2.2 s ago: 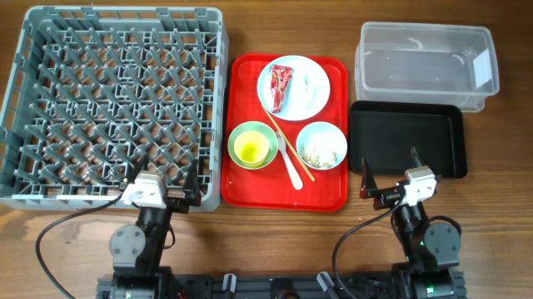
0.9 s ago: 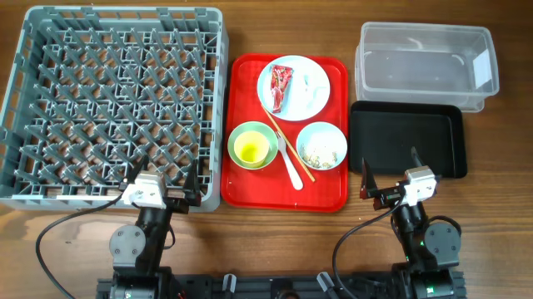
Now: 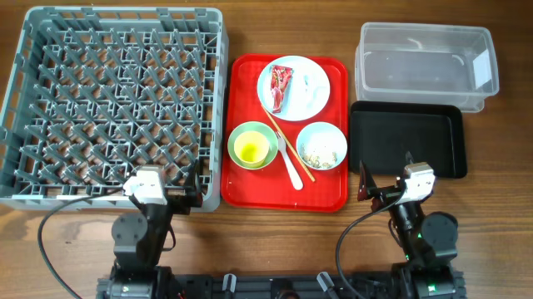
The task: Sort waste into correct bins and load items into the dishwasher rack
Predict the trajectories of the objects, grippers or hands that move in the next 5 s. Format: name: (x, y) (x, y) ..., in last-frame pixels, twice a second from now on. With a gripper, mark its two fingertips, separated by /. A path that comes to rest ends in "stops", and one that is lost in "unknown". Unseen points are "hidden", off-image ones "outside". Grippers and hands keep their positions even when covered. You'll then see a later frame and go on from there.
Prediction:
crumpled white napkin: (310, 89) (310, 89) (310, 89) (310, 89) hidden hidden hidden (386, 69) stops
red wrapper: (280, 86) (280, 86) (280, 86) (280, 86) (280, 86) (280, 86) (280, 86) (280, 86) (279, 86) (298, 66) (373, 67)
robot's right gripper: (362, 161)/(405, 153) (361, 143)/(405, 135) (345, 96)/(386, 88) (307, 60)/(349, 51) (294, 96)/(318, 98) (305, 102)/(306, 102) (366, 38)/(401, 53) (277, 57)/(314, 61) (271, 95)/(292, 100) (288, 103)/(288, 103) (391, 53)/(398, 58)

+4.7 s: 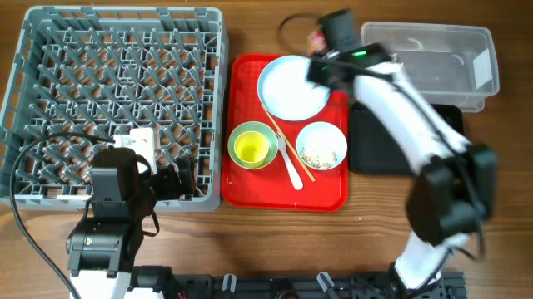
red wrapper: (317, 47) (411, 81) stops
light blue bowl: (321, 145) (321, 145) (321, 145) (321, 145) (321, 145) (322, 145) (336, 132) (359, 122) (376, 123) (389, 118) (398, 113)
rice and food scraps: (319, 154) (319, 154) (319, 154) (319, 154) (319, 154) (320, 153) (336, 140) (362, 130) (380, 136) (387, 140) (392, 144)
robot's right gripper: (321, 75)/(322, 75) (392, 42)/(413, 54) (381, 90)/(409, 97) (316, 120)/(344, 120) (287, 138)/(309, 140) (296, 143)/(297, 144) (303, 130)/(304, 130) (344, 107)/(345, 107) (366, 120)/(366, 120) (394, 108)/(394, 108) (408, 96)/(408, 96)

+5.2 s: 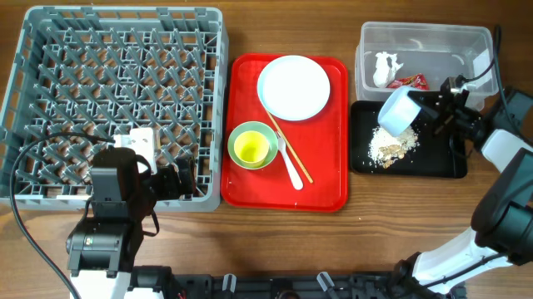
light blue bowl: (400, 110) (369, 113) (337, 116) (321, 68) (290, 89) (294, 97) (296, 101) stops
yellow cup: (252, 147) (252, 147) (252, 147) (252, 147) (252, 147) (252, 147) (253, 145) (255, 142) (266, 107) (263, 99) (251, 108)
robot's left gripper: (147, 161)/(191, 158) (147, 161)/(191, 158) (147, 161)/(191, 158) (147, 161)/(191, 158) (147, 161)/(191, 158) (147, 161)/(191, 158) (147, 161)/(191, 158) (148, 162)/(191, 159) (178, 136)/(215, 139) (220, 106)/(240, 119) (235, 107)/(245, 135)
robot's right gripper: (407, 95)/(407, 95) (359, 93)/(359, 93) (318, 113)/(318, 113) (299, 73)/(299, 73) (277, 110)/(278, 110) (274, 116)/(290, 110) (254, 141)/(271, 135) (266, 149)/(266, 148) (296, 89)/(296, 89) (265, 105)/(265, 105) (257, 111)/(257, 111)

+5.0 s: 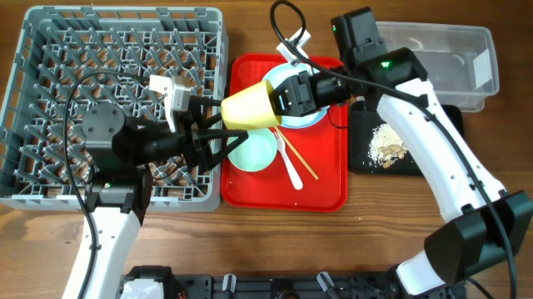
yellow cup: (252, 107) (247, 113) (247, 114) (247, 115) (239, 115) (231, 115) (214, 116) (147, 123) (145, 142) (147, 159) hidden
robot's left gripper: (234, 107)/(244, 134) (243, 110)/(250, 134) (244, 111)/(251, 133) (245, 110)/(251, 135) (245, 110)/(251, 132) (244, 114)/(249, 132) (206, 118)/(219, 121) (134, 138)/(153, 128) (124, 157)/(144, 146) (122, 164)/(157, 143) (145, 123)/(185, 110)
robot's right gripper: (258, 110)/(258, 110) (253, 115)/(253, 115) (254, 118)/(254, 118) (254, 119)/(254, 119) (254, 120)/(255, 120) (254, 119)/(259, 121) (294, 95)/(305, 98) (338, 108)/(359, 109) (344, 109)/(368, 110) (344, 110)/(369, 112) (339, 108)/(379, 111)

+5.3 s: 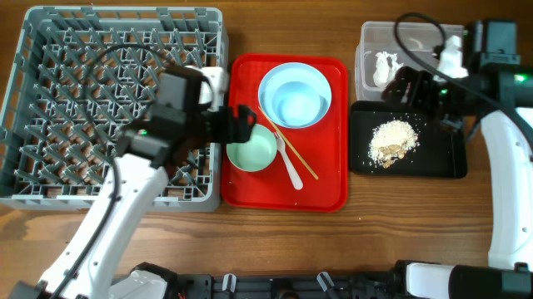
green bowl: (252, 147) hidden hidden hidden hidden (185, 70) (164, 65) (160, 77) (154, 77) (148, 84) (142, 92)
robot's left gripper: (212, 116)/(250, 118) (259, 147)/(288, 155) (263, 160)/(276, 165) (271, 162)/(271, 162) (281, 143)/(281, 143) (218, 82)/(219, 82) (183, 58)/(183, 58) (165, 63)/(165, 63) (153, 70)/(153, 68) (127, 99)/(131, 83) (108, 77)/(118, 62)
robot's right gripper: (382, 95)/(422, 113) (388, 101)/(428, 121) stops

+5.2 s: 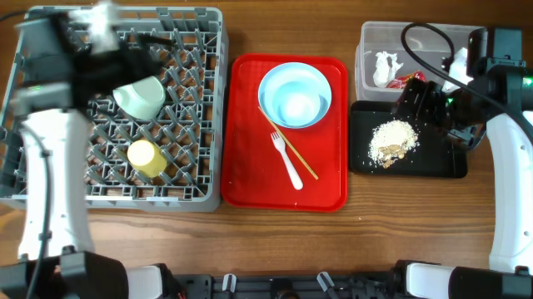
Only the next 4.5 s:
light blue bowl: (296, 101) (296, 101) (296, 101) (283, 106) (275, 94) (239, 62) (194, 41) (185, 46) (175, 54) (169, 58)
light blue plate: (295, 95) (295, 95) (295, 95) (280, 100) stops
robot's left gripper: (149, 56)/(171, 47) (264, 52)/(304, 63) (303, 104)/(328, 115) (307, 121)/(309, 122) (308, 112)/(309, 112) (254, 52)/(254, 52) (198, 31)/(198, 31) (182, 35)/(182, 35) (163, 42)/(164, 39) (138, 54)/(136, 35)
robot's right gripper: (393, 109)/(435, 128) (424, 115)/(466, 142) stops

